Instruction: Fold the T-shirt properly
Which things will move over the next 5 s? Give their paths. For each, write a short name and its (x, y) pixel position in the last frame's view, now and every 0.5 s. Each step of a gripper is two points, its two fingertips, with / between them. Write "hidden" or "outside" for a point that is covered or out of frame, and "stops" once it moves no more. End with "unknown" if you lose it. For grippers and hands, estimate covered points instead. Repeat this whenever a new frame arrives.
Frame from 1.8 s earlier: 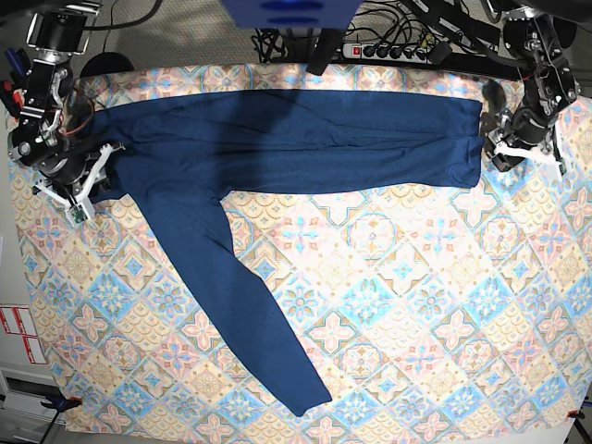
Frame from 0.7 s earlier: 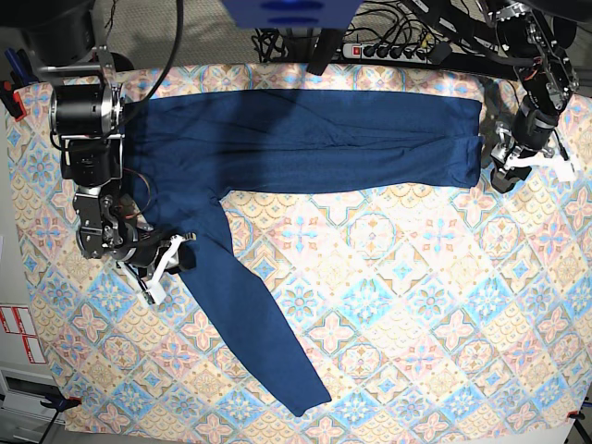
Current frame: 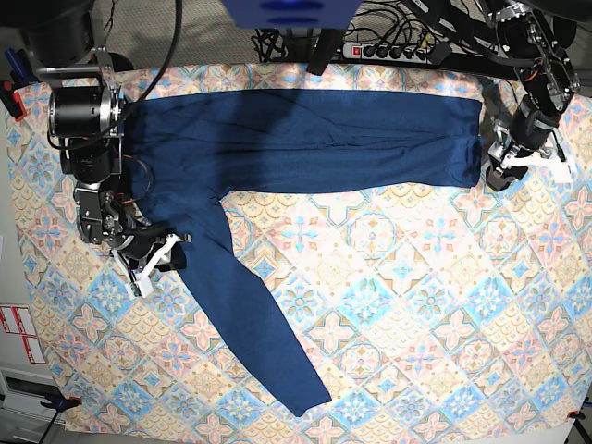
navy blue long-sleeved T-shirt: (274, 180) (274, 180) (275, 180) (275, 179) (275, 179) (275, 179) (275, 179) (274, 175) (274, 170) stops
robot's left gripper: (497, 174)/(487, 186) (497, 174)/(487, 186) (497, 174)/(487, 186) (497, 174)/(486, 186) (496, 173)/(485, 186) (496, 174)/(485, 186) (496, 174)/(485, 186) (496, 174)/(485, 186) (496, 175)/(485, 187) (496, 175)/(486, 187) (497, 189)/(486, 202)
robot's right gripper: (183, 254)/(173, 255) (187, 247)/(177, 249) (193, 240)/(192, 240) (207, 209)/(207, 210) (202, 231)/(190, 238) (201, 233)/(184, 240) (207, 230)/(204, 232) (214, 238)/(213, 239) (245, 190)/(245, 191) (240, 128)/(239, 129) (230, 117)/(217, 129)

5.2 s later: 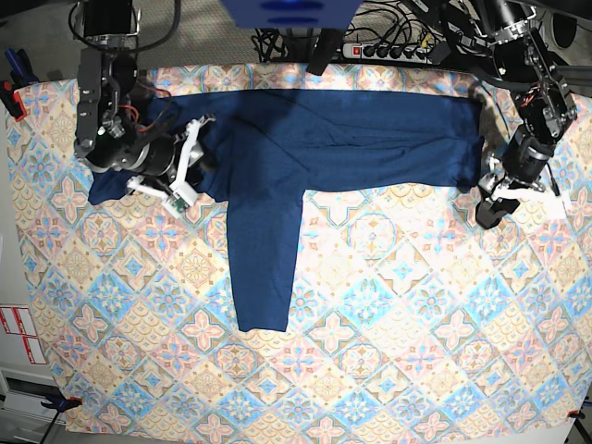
navy blue long-sleeved T-shirt: (274, 165) (274, 165) (274, 165) (274, 165) (274, 165) (277, 162) (282, 157) (284, 149) stops
robot's left gripper: (487, 209)/(475, 220) (407, 252)/(391, 258) (333, 271)/(314, 276) (299, 256)/(279, 259) (279, 236)/(259, 236) (256, 225)/(255, 225) (318, 244)/(317, 244) (335, 179)/(334, 179) (355, 132)/(354, 132) (388, 133)/(366, 130) (386, 198)/(365, 201)
robot's right gripper: (212, 152)/(199, 163) (207, 212)/(194, 220) (210, 215)/(197, 223) (210, 223)/(197, 232) (210, 222)/(197, 231) (211, 225)/(197, 235) (211, 215)/(197, 225) (212, 213)/(198, 223) (213, 202)/(200, 212) stops

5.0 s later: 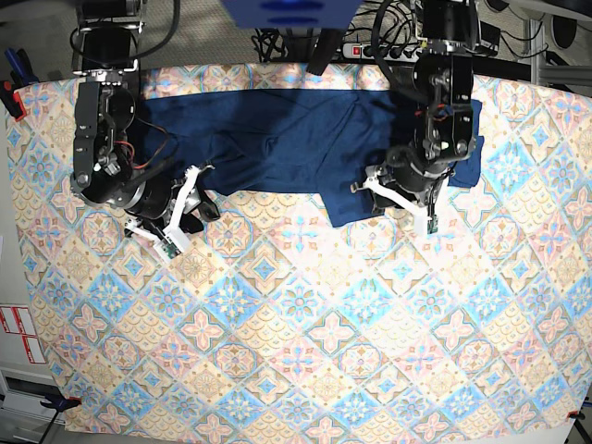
robot's left gripper: (386, 198)/(365, 201) (392, 197)/(373, 203) (365, 200)/(353, 202) (365, 208)/(364, 208) (447, 162)/(445, 163) (469, 149)/(467, 150) (505, 148)/(496, 151) (509, 149)/(489, 154) (498, 145)/(477, 150) (469, 136)/(448, 139) (496, 143)/(475, 148)

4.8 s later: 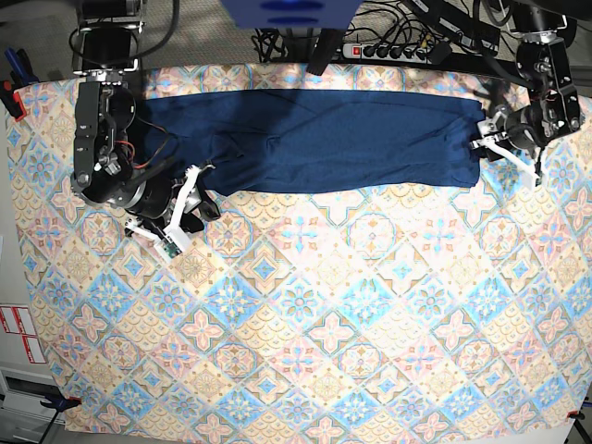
navy blue long-sleeved T-shirt: (282, 142) (282, 142) (282, 142) (282, 142) (288, 143) (303, 147) (277, 146) (272, 146) stops
robot's left gripper: (489, 141)/(469, 146) (489, 139)/(469, 144) (475, 132)/(454, 137) (436, 138)/(428, 140) (468, 146)/(464, 147) (492, 168)/(489, 169) (386, 156)/(382, 156) (357, 159)/(353, 159) (337, 150)/(333, 150) (359, 146)/(343, 146) (408, 155)/(395, 158)
robot's right gripper: (213, 204)/(200, 214) (212, 204)/(199, 214) (213, 204)/(199, 214) (213, 209)/(200, 220) (212, 210)/(199, 220) (213, 203)/(199, 214) (200, 209)/(186, 219) (181, 213)/(167, 222) stops

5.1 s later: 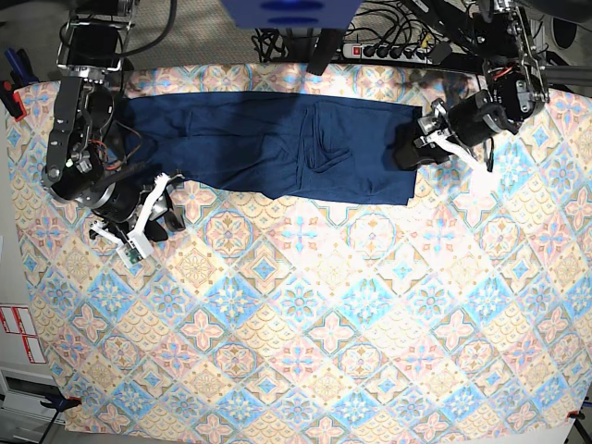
robot's left gripper: (404, 156)/(392, 159) (363, 152)/(351, 153) (352, 154)/(340, 153) (366, 157)/(345, 158) (395, 166)/(374, 170) (394, 166)/(373, 169) (399, 164)/(380, 171) (401, 174)/(386, 184) (450, 186)/(440, 200) (443, 167)/(425, 179) (435, 163)/(415, 174)
robot's right gripper: (179, 215)/(165, 223) (180, 215)/(165, 223) (179, 215)/(165, 224) (179, 214)/(165, 223) (179, 215)/(165, 223) (180, 204)/(165, 212) (180, 203)/(166, 211) (181, 201)/(168, 210) (179, 194)/(166, 202) (129, 179)/(115, 186) (129, 140)/(112, 147)

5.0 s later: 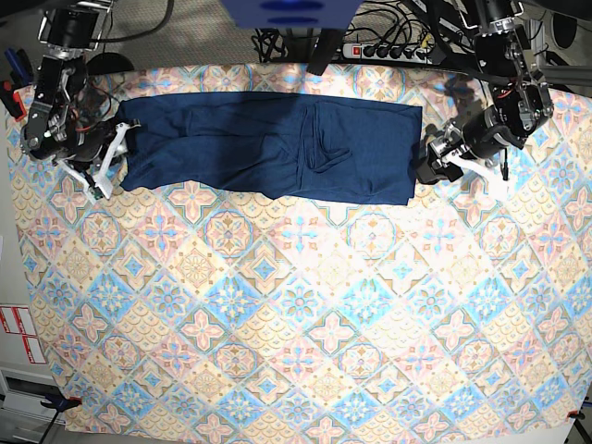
robot's right gripper: (129, 140)/(112, 147) (146, 167)/(132, 172) (184, 164)/(178, 167) (163, 147)/(156, 149) (136, 149)/(127, 152) (142, 132)/(123, 138) (139, 139)/(121, 141) (145, 134)/(129, 135) (157, 131)/(140, 132) (173, 131)/(158, 131) (190, 130)/(186, 130)

